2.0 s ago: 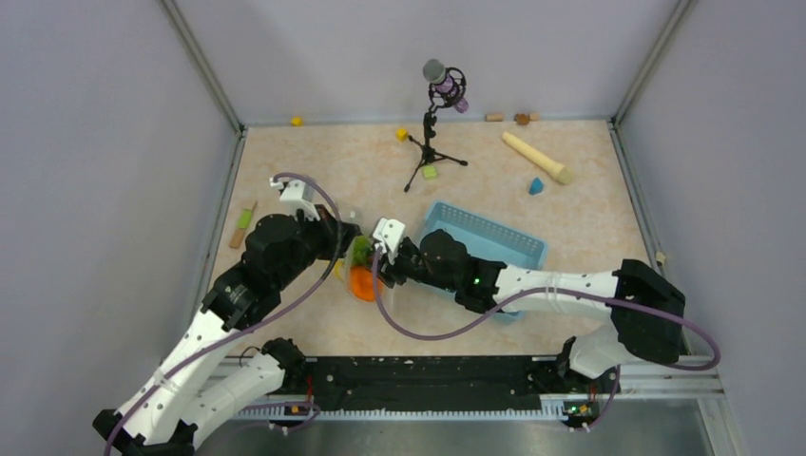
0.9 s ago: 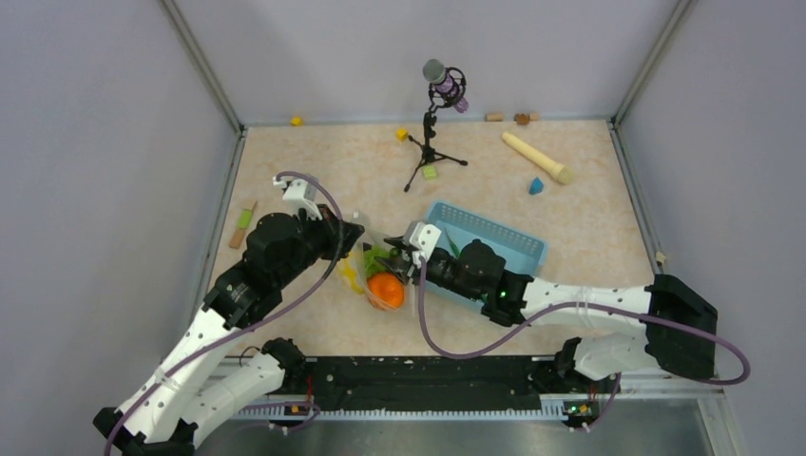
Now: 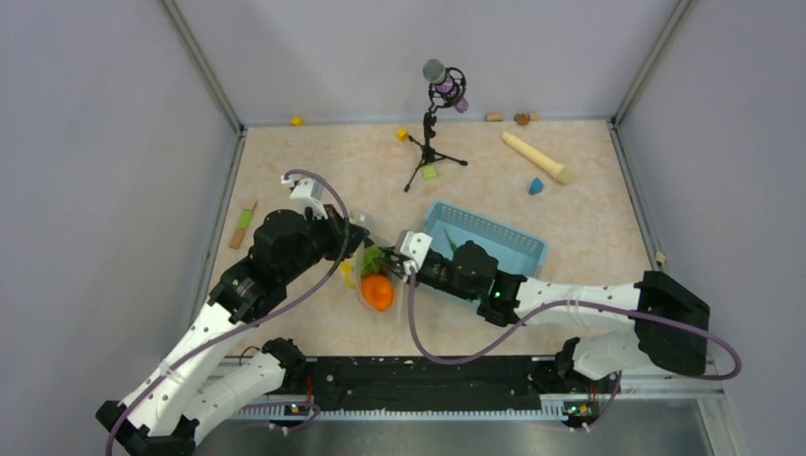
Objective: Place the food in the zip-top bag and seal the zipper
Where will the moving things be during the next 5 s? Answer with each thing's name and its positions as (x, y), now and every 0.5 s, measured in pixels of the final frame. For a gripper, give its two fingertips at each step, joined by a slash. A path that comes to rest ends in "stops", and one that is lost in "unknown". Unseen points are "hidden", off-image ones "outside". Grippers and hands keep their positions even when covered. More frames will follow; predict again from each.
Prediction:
clear dotted zip-top bag: (371, 267) (366, 262) (355, 270) (356, 273) (365, 268) (374, 262) (376, 258) (374, 252) (372, 250) (374, 253) (376, 256)
dark green cucumber: (377, 254) hidden hidden hidden hidden (375, 249) (379, 247) (365, 231) (367, 222) (371, 234) (373, 239)
round orange toy fruit: (377, 291) (386, 275) (385, 275) (385, 278) (386, 280) (388, 283) (393, 276) (387, 272) (380, 267) stops
robot's left gripper: (367, 230)/(367, 230) (371, 231)/(371, 231) (365, 230)/(365, 230) (354, 222)/(354, 222) (353, 222)/(353, 222) (355, 228)/(355, 228) (351, 226)/(351, 226) (319, 215)/(330, 211) (318, 223)/(349, 213) (330, 222)/(352, 216) (328, 225)/(351, 217)
robot's right gripper: (375, 255)/(377, 250) (365, 231)/(369, 227) (351, 238)/(354, 234) (361, 252)/(369, 234) (375, 251)/(388, 224) (399, 251)/(410, 234) (390, 246)/(391, 245) (381, 246)/(382, 245) (381, 236)/(381, 236) stops

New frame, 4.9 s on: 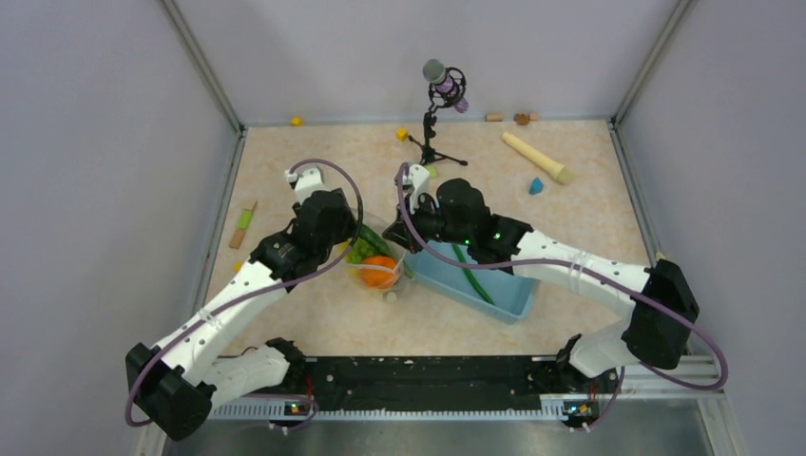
long thin green chili pepper: (470, 270) (470, 270) (470, 270) (470, 270) (470, 270) (470, 270) (470, 270) (470, 270) (473, 270) (468, 227) (409, 198)
robot's left gripper: (329, 224)/(351, 217) (319, 236)/(345, 228) (331, 250)/(331, 250) (321, 234)/(321, 234) (328, 229)/(328, 229) (332, 230)/(332, 230) stops
robot's right gripper: (383, 233)/(384, 233) (382, 229)/(383, 228) (383, 227)/(384, 226) (385, 225)/(386, 223) (393, 228)/(422, 204) (458, 227)/(491, 222) (453, 253)/(469, 249) (454, 261)/(466, 258) (463, 251)/(464, 250) (461, 203)/(463, 202) (399, 179)/(400, 178)

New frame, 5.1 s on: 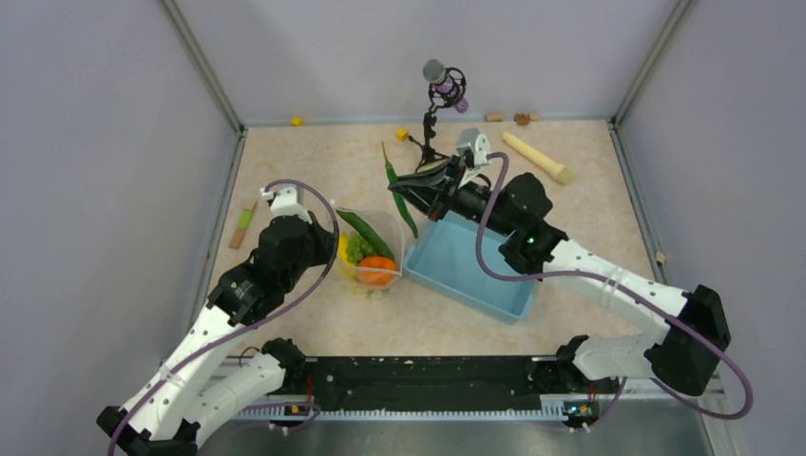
long thin green chili pepper: (399, 194) (366, 216) (368, 236) (374, 240) (374, 248) (375, 256) (376, 256) (378, 253) (367, 256) stops
robot's right gripper: (390, 182)/(391, 180) (355, 205)/(355, 203) (358, 227)/(359, 225) (365, 227)/(366, 226) (357, 240)/(358, 238) (356, 247)/(356, 245) (359, 250)/(360, 248) (361, 246)/(365, 242) (348, 259)/(365, 233) (385, 253)/(407, 234) (392, 240)/(393, 239)

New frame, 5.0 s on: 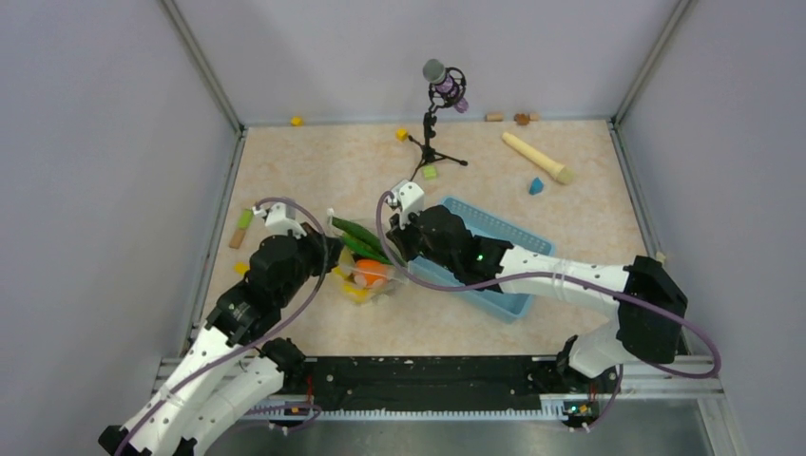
clear dotted zip-top bag: (368, 261) (380, 256) (398, 248) (397, 252) (394, 253) (393, 250) (392, 249) (392, 249) (393, 250) (388, 254) (380, 260)
light blue plastic basket: (481, 258) (485, 256) (495, 249) stops
long thin green chili pepper: (365, 249) (380, 241) (396, 236) (396, 238) (391, 239) (388, 235) (384, 231) (386, 231) (387, 232) (384, 239) (376, 250)
dark green cucumber: (360, 234) (374, 231) (392, 229) (392, 232) (389, 231) (388, 227) (387, 222) (388, 222) (390, 223) (389, 230) (383, 240)
round orange toy fruit: (370, 273) (391, 270) (416, 256) (418, 255) (417, 257) (416, 254) (416, 252) (416, 252) (416, 252) (412, 258) (403, 265)
robot's left gripper: (342, 241)/(342, 241) (373, 230)/(373, 230) (395, 235)/(399, 234) (354, 238)/(385, 239) (316, 231)/(353, 236) (315, 215)/(351, 221) (328, 216)/(355, 229) (347, 213)/(365, 228) (363, 215)/(365, 217) (362, 223)/(363, 225) (359, 237)/(360, 239)
robot's right gripper: (388, 233)/(388, 232) (381, 228)/(381, 227) (386, 215)/(387, 214) (388, 215)/(388, 214) (389, 217)/(390, 216) (397, 201)/(397, 200) (395, 194)/(396, 194) (393, 197)/(394, 197) (392, 200)/(392, 198) (406, 207)/(418, 192) (425, 228)/(435, 223)

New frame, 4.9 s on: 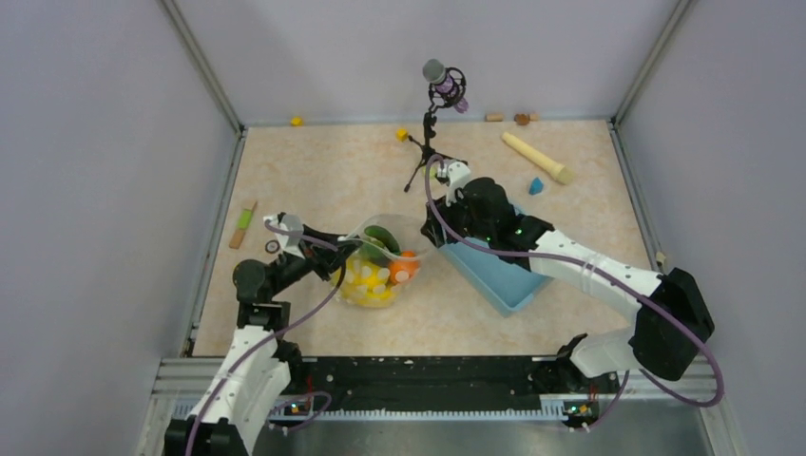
clear dotted zip-top bag: (379, 261) (390, 258) (388, 262) (388, 266) (387, 267) (386, 268) (385, 270) (385, 271) (387, 282) (394, 284) (396, 286)
long thin green chili pepper: (375, 251) (384, 246) (383, 249) (380, 254) (380, 256) (381, 257) (382, 257) (380, 259) (381, 264) (390, 267) (391, 269)
dark green cucumber: (382, 241) (392, 238) (390, 241) (387, 245) (388, 246) (388, 247) (389, 247) (387, 252) (385, 256) (391, 260) hidden
round orange toy fruit: (402, 267) (414, 251) (410, 249) (408, 253) (407, 258) (405, 262) (405, 262) (405, 266) (410, 273) (419, 276) (422, 276)
robot's left gripper: (359, 236)/(361, 238) (360, 243)/(361, 244) (359, 259)/(361, 259) (360, 256)/(362, 257) (362, 258)/(363, 259) (362, 259)/(364, 259) stops
robot's right gripper: (423, 229)/(440, 218) (433, 200)/(434, 199) (421, 196)/(423, 195) (416, 216)/(423, 193) (399, 241)/(398, 231) (402, 250)/(401, 238) (400, 256)/(400, 238) (388, 260)/(387, 246) (374, 263)/(372, 252) (383, 247)/(382, 243) (386, 261)/(386, 255)

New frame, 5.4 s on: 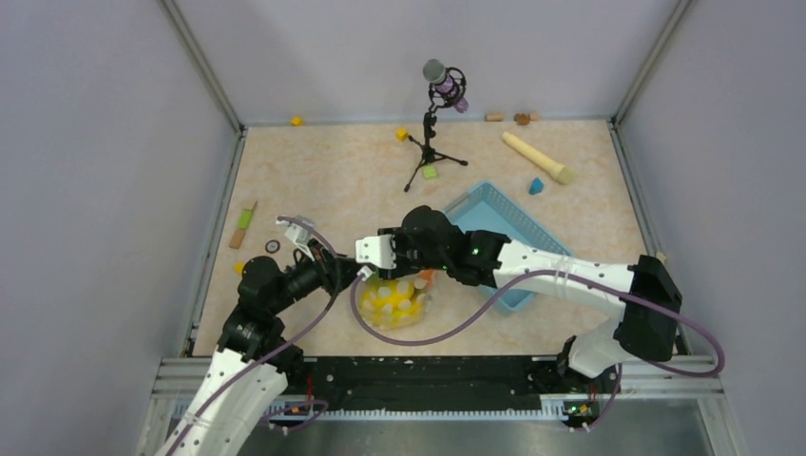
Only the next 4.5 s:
clear dotted zip-top bag: (395, 290) (379, 285) (383, 286) (386, 287) (391, 286) (397, 283) stops
dark green cucumber: hidden (384, 254) hidden (386, 262) (391, 261) (398, 261) (399, 262) (401, 265) stops
robot's left gripper: (367, 260)/(369, 261) (366, 255)/(368, 256) (364, 257)/(366, 258) (366, 262)/(368, 264) (355, 244)/(377, 266) (355, 244)/(377, 263) (367, 244)/(379, 258) (374, 252)/(374, 252) (377, 258)/(377, 258) (378, 259)/(378, 259)
robot's right gripper: (389, 258)/(388, 238) (389, 257)/(391, 213) (370, 272)/(367, 231) (373, 257)/(372, 248) (375, 248)/(375, 246) (389, 246)/(389, 244) (390, 246)/(391, 243) (390, 248)/(390, 245) (388, 271)/(388, 247) (371, 271)/(369, 252)

